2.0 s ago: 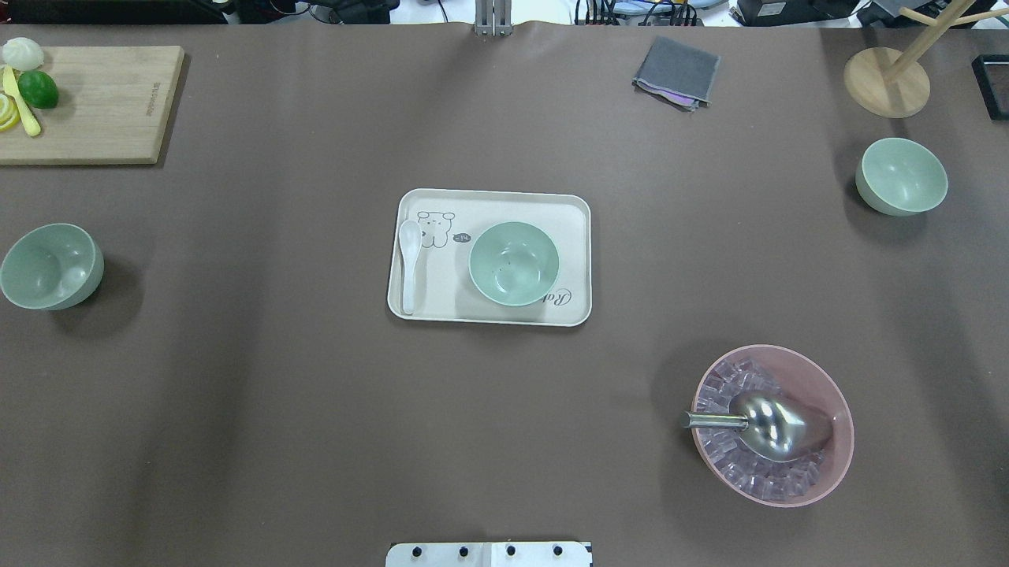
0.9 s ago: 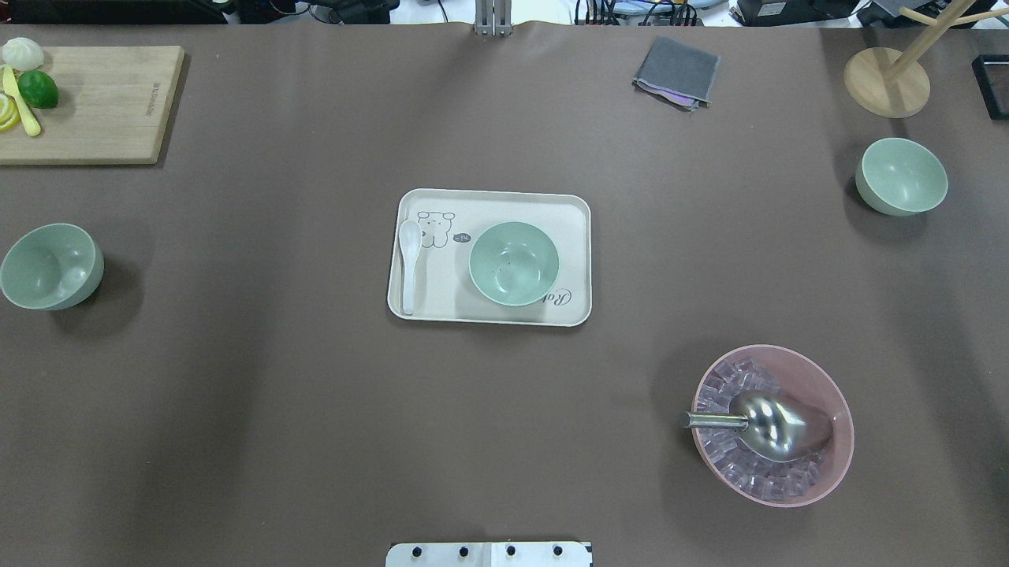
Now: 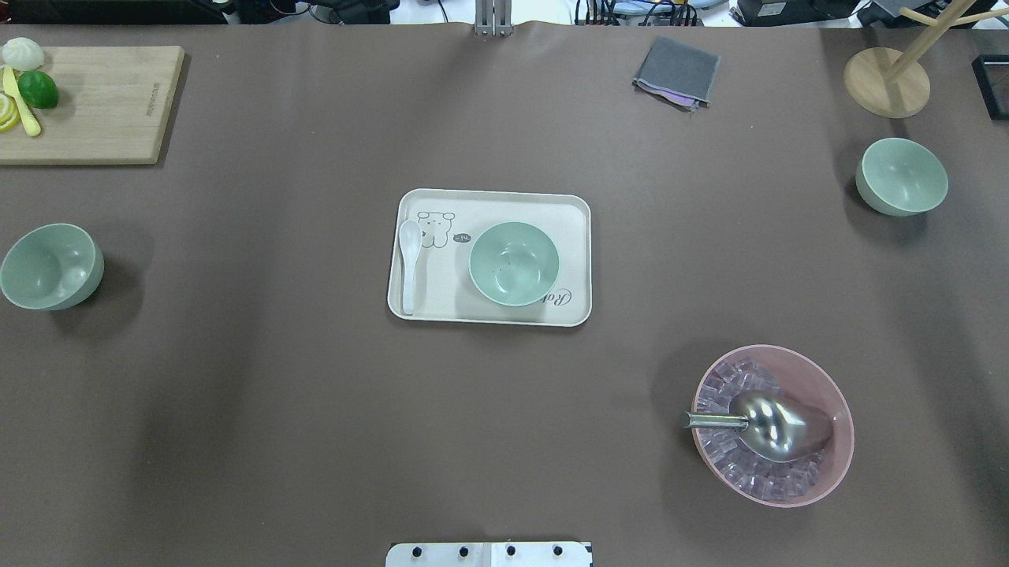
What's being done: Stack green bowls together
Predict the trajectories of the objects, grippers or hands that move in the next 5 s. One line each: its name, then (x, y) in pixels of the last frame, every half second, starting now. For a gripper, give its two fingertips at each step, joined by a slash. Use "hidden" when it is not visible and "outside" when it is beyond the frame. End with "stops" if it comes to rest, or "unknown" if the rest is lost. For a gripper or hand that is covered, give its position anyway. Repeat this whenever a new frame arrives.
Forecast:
light green bowl: (52, 266) (52, 266) (52, 266) (52, 266) (52, 266) (52, 266) (61, 262) (77, 253) (157, 231) (269, 233) (395, 242)
robot's left gripper: outside outside outside outside/(21, 245) outside/(30, 255) (8, 246)/(33, 255) (23, 249)/(25, 250) (45, 235)/(47, 235) (102, 222)/(104, 222) (220, 227)/(222, 227) (348, 241)/(350, 241)

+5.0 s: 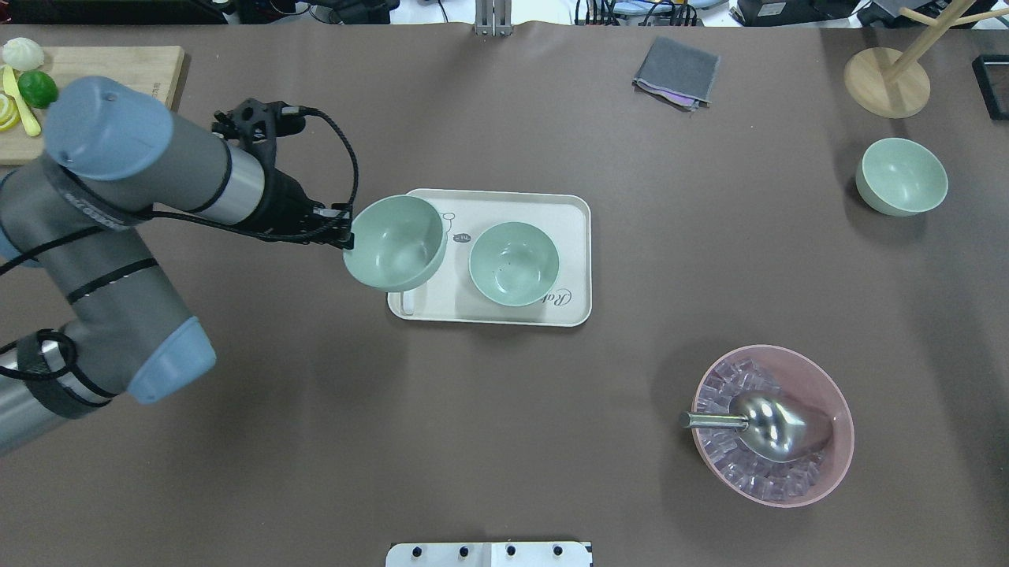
light green bowl: (396, 243) (472, 250) (521, 256) (523, 259) (521, 259) (519, 257) stops
robot's left gripper: (349, 241)/(351, 241) (440, 260)/(442, 260) (481, 259)/(483, 258) (479, 261)/(481, 261) (475, 262)/(478, 261) (473, 258)/(475, 258) (471, 258)/(473, 257) (468, 254)/(470, 254) (466, 255)/(468, 254) (466, 256)/(468, 255) (456, 253)/(485, 249)

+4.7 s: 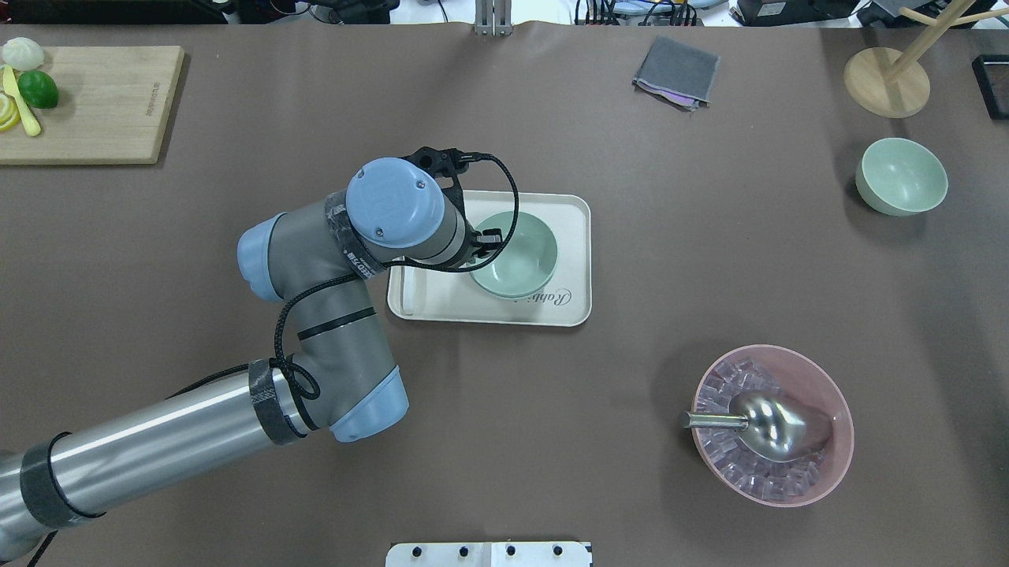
robot's left gripper: (466, 256)/(470, 255) (441, 244)/(494, 238) (307, 217)/(374, 222) (60, 158)/(125, 182) outside outside outside outside stops
robot's right gripper: outside outside outside outside outside outside (949, 169)/(996, 164) (944, 176)/(966, 173) (946, 183)/(968, 180) (942, 187)/(965, 184) (933, 174)/(947, 173)

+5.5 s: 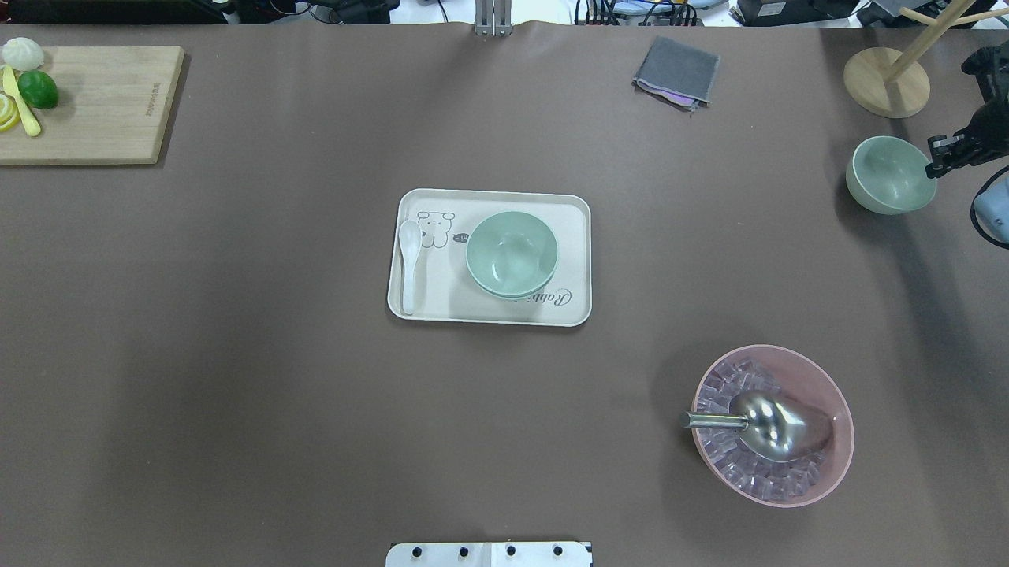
light green bowl: (891, 175) (884, 169) (855, 144) (802, 120) (718, 128) (635, 136) (560, 152) (522, 189) (514, 217) (512, 233) (511, 245)
robot's right gripper: (931, 172)/(934, 172) (923, 159)/(925, 159) (902, 133)/(904, 133) (854, 118)/(856, 118) (756, 122)/(759, 122) (672, 137)/(674, 138) (611, 169)/(613, 170) (568, 207)/(570, 209) (558, 238)/(561, 239) (557, 250)/(560, 251) (556, 263)/(558, 264)

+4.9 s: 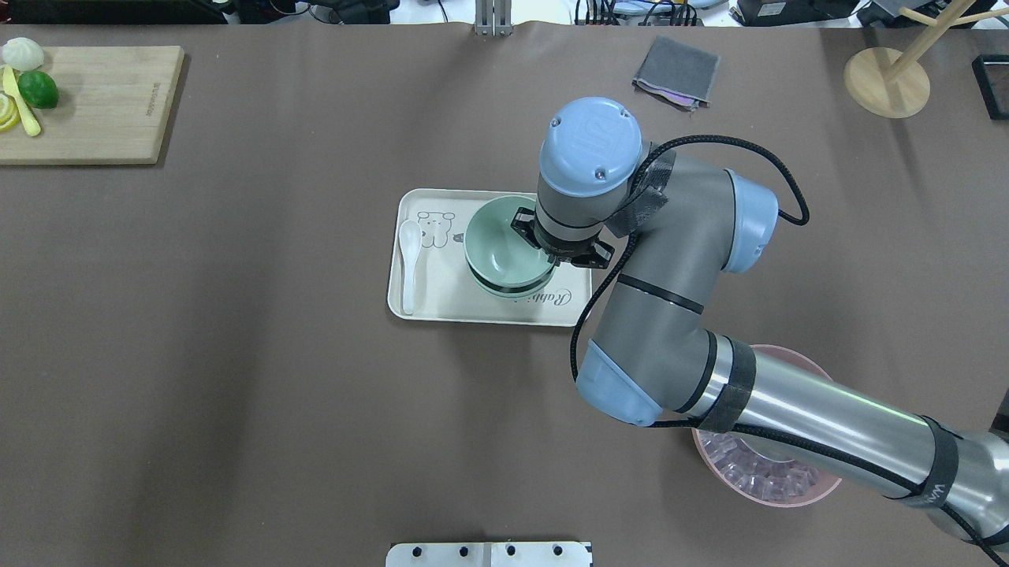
robot's right gripper: (555, 259)/(558, 260) (556, 269)/(559, 270) (557, 270)/(559, 271) (551, 262)/(563, 266) (539, 230)/(596, 247) (628, 174)/(694, 185) (809, 142)/(879, 138) outside outside outside outside

